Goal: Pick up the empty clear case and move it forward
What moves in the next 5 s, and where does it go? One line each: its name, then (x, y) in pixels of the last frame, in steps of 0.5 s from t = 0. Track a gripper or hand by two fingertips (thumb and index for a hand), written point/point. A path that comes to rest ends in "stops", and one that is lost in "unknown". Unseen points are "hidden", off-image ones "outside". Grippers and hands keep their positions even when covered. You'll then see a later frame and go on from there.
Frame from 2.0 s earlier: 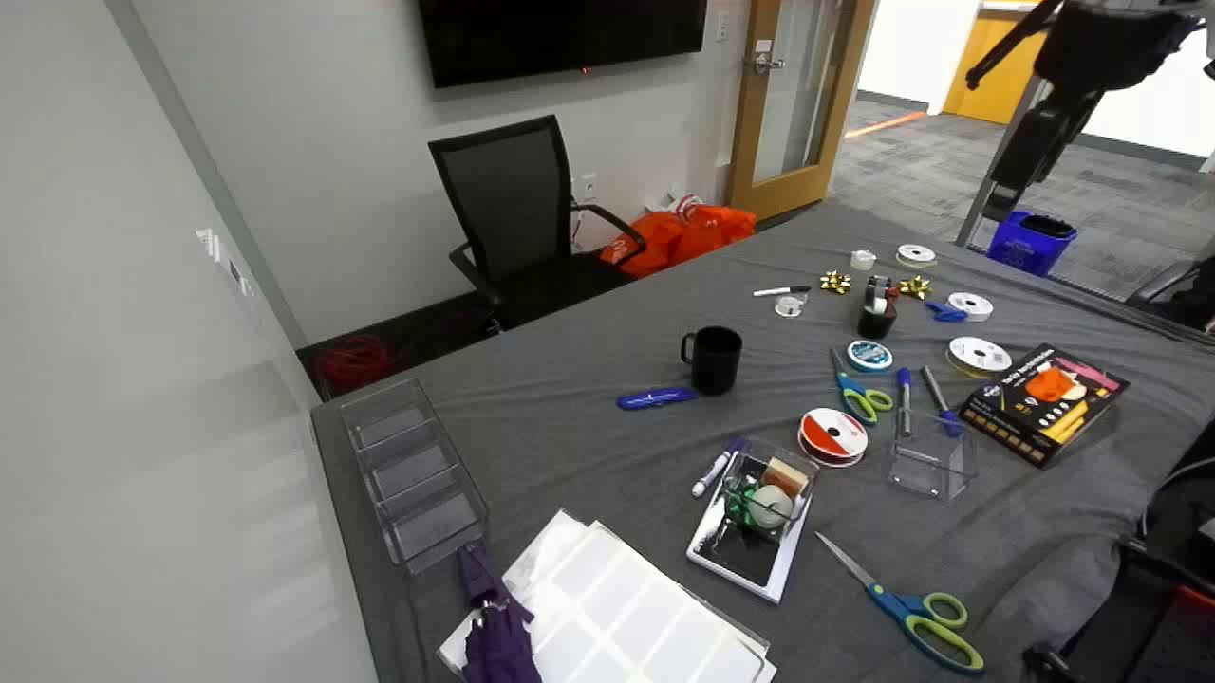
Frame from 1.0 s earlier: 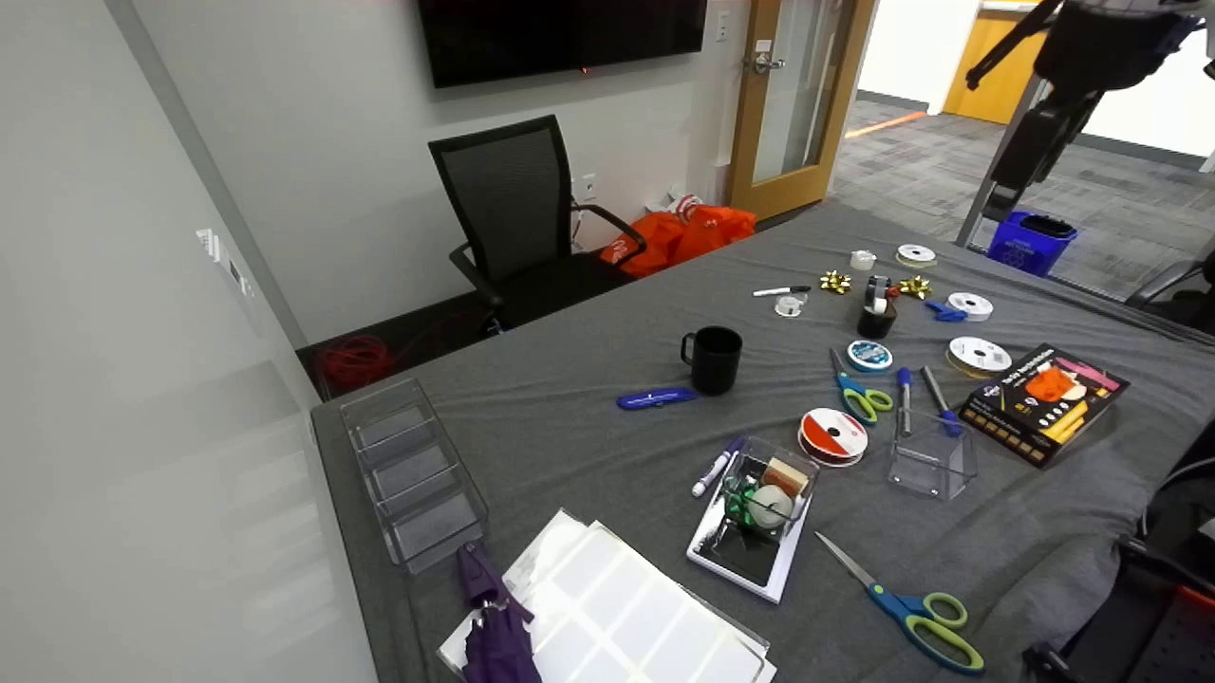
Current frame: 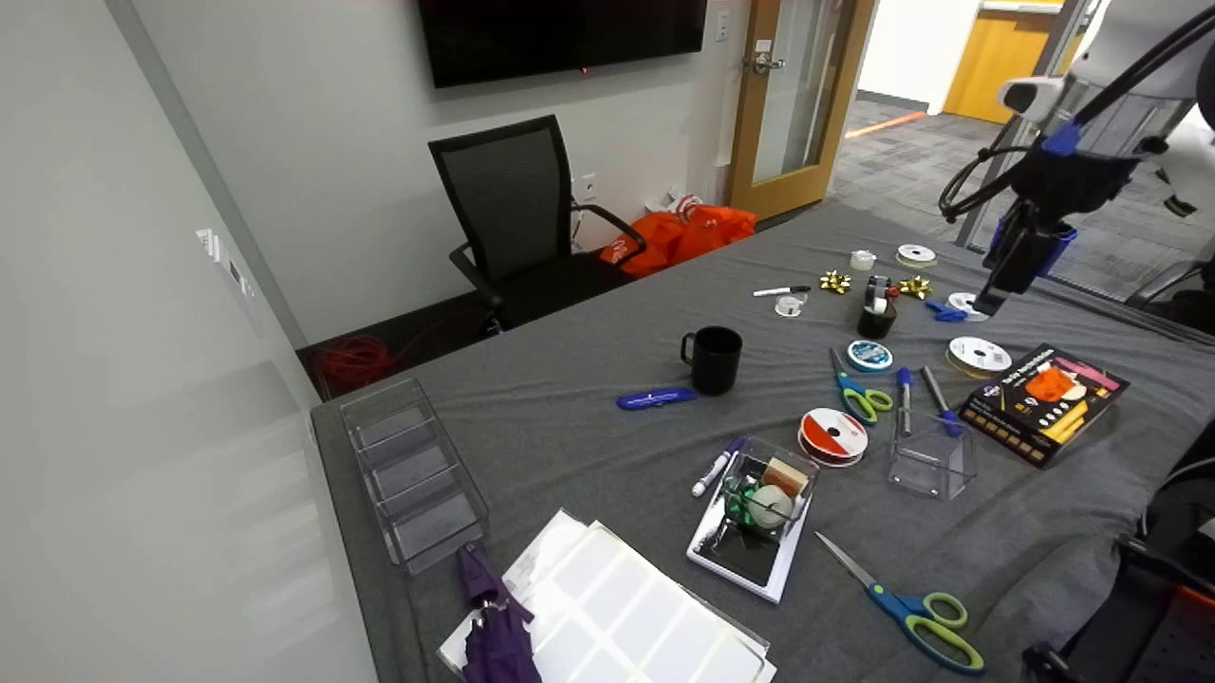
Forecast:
gripper: (990, 262)/(983, 303) (999, 291)/(998, 330) (1000, 304)/(999, 344) (987, 358)/(986, 398) (952, 379)/(952, 419) (924, 391)/(921, 429) (931, 421)/(932, 463) (942, 422)/(948, 465) (938, 421)/(938, 462) (933, 464)/(934, 508) (901, 505)/(900, 529)

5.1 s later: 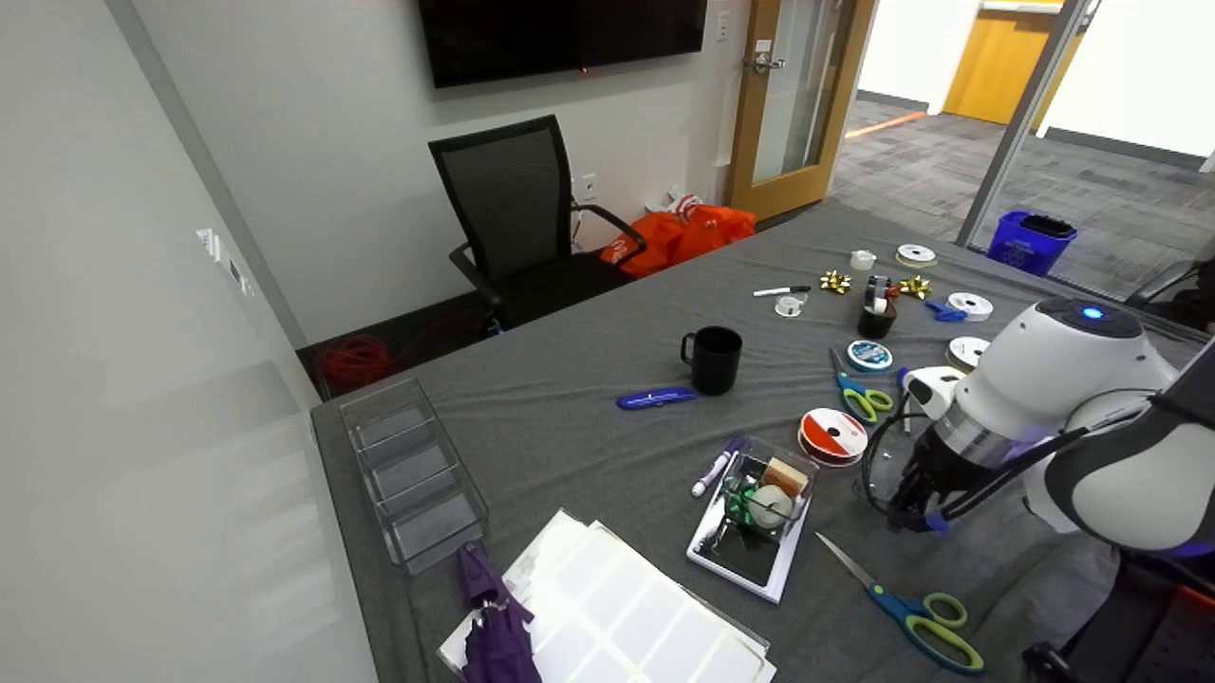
empty clear plastic case: (915, 461) (903, 463) (891, 466) (888, 455) (890, 435) (890, 354) (890, 312) (890, 283) (895, 270) (883, 271) (841, 280)
red and white ribbon spool: (832, 436) (827, 423) (822, 410) stops
human hand: outside outside outside outside outside outside outside (1086, 226)/(1063, 231) (1074, 234)/(1052, 241) (1064, 244)/(1042, 250) (1061, 257)/(1039, 261)
gripper: (891, 509)/(890, 526) (867, 504)/(866, 514) (882, 484)/(882, 487) (900, 478)/(899, 480) (895, 449)/(895, 451) (889, 356)/(888, 357) (892, 288)/(891, 289) (883, 270)/(882, 270) (878, 251)/(876, 252) (867, 262)/(865, 263) (814, 270)/(812, 270)

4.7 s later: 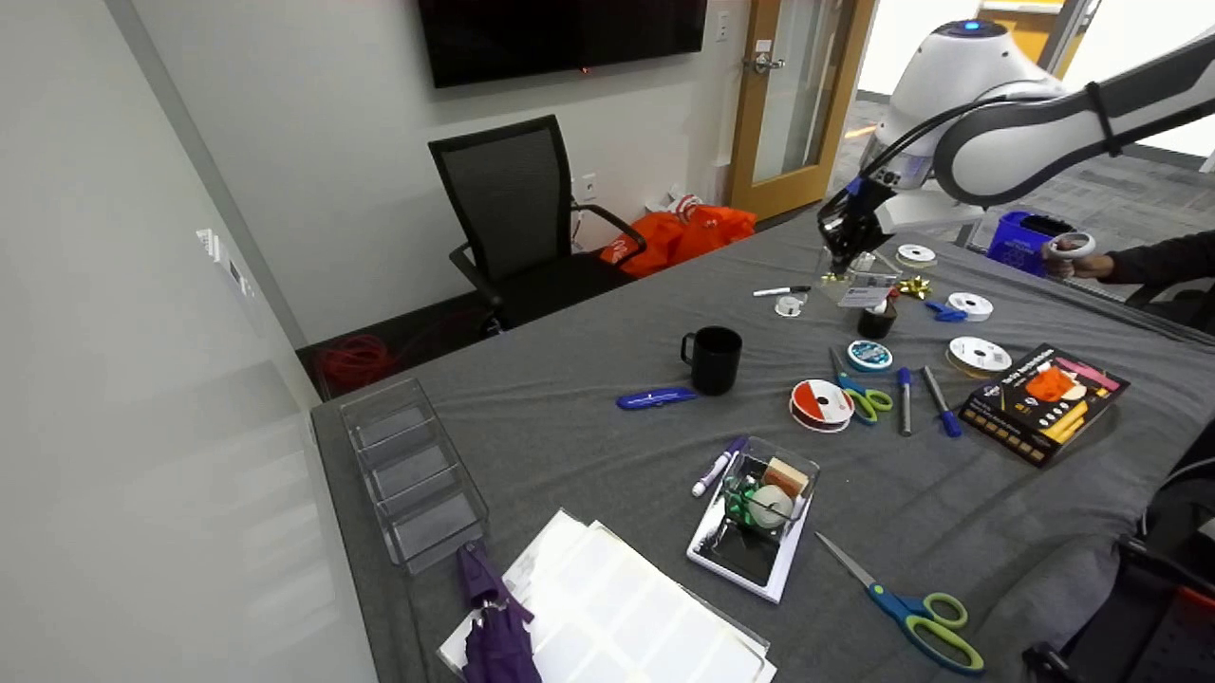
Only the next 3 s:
empty clear plastic case: (858, 277) (826, 282) (819, 289) (815, 296) (810, 303) (806, 311) (803, 317)
human hand: (1067, 245)/(1044, 250) (1056, 268)/(1035, 270) (1061, 276)/(1041, 278) (1067, 284)/(1048, 286) (1081, 268)/(1061, 269) (1096, 250)/(1074, 251) (1107, 237)/(1084, 237)
gripper: (838, 267)/(836, 268) (806, 274)/(803, 275) (797, 293)/(795, 293) (795, 293)/(793, 294) (796, 289)/(779, 294) (797, 278)/(760, 289) (792, 260)/(753, 271)

